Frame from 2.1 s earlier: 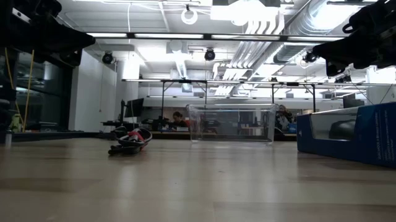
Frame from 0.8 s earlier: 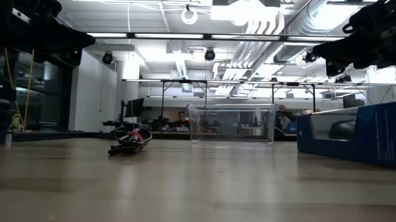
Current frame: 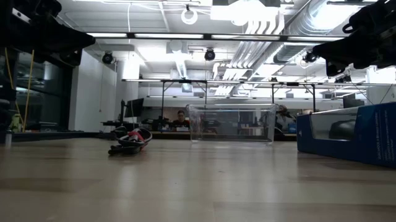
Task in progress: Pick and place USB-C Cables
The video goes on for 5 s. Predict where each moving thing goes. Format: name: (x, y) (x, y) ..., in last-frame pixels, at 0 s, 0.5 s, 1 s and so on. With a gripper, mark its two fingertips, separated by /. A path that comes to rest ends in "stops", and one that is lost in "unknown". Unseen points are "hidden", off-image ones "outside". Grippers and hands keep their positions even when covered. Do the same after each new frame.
robot's left gripper: (93, 40)/(93, 40) (93, 40)/(93, 40) (93, 40)/(93, 40) (93, 40)/(93, 40) (93, 38)/(93, 37) (96, 37)/(95, 37) (109, 31)/(101, 22) (138, 40)/(118, 26) (164, 79)/(141, 83) (149, 124)/(122, 138) (151, 135)/(125, 148)

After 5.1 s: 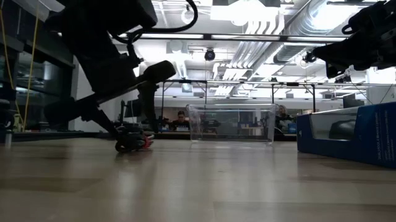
coiled black cable with red strap: (134, 141) (152, 141) (154, 141) (156, 141) (181, 101) (214, 47) (221, 79) (219, 104) (212, 113) (214, 118) (215, 127)
robot's left gripper: (151, 136)/(125, 149) (160, 119)/(138, 131) (158, 131)/(137, 143) (156, 142)/(139, 151) (172, 117)/(171, 118) (217, 38)/(217, 38) (220, 90)/(220, 90) (216, 110)/(216, 110) (214, 115)/(214, 115) (209, 118)/(209, 118) (208, 118)/(210, 118)

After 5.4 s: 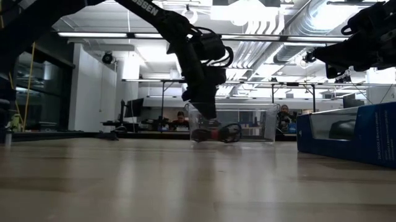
robot's left gripper: (209, 118)/(213, 117) (212, 106)/(218, 105) (212, 27)/(216, 21) (172, 20)/(170, 10) (158, 19)/(154, 9) stops
robot's right gripper: (313, 55)/(313, 55) (313, 55)/(313, 55) (313, 57)/(313, 57) (313, 57)/(313, 57) (313, 57)/(313, 57) (313, 57)/(313, 57) (312, 56)/(312, 56) (318, 8)/(318, 8) outside/(290, 2) outside outside

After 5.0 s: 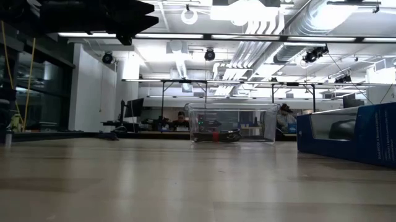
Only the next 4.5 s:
long bundled black cable: hidden hidden hidden hidden hidden hidden (345, 83) (212, 49) (227, 95) (244, 118)
robot's right gripper: outside outside outside outside outside outside (310, 75)/(310, 76) (207, 30)/(207, 30) (218, 77)/(218, 77) (232, 102)/(232, 102)

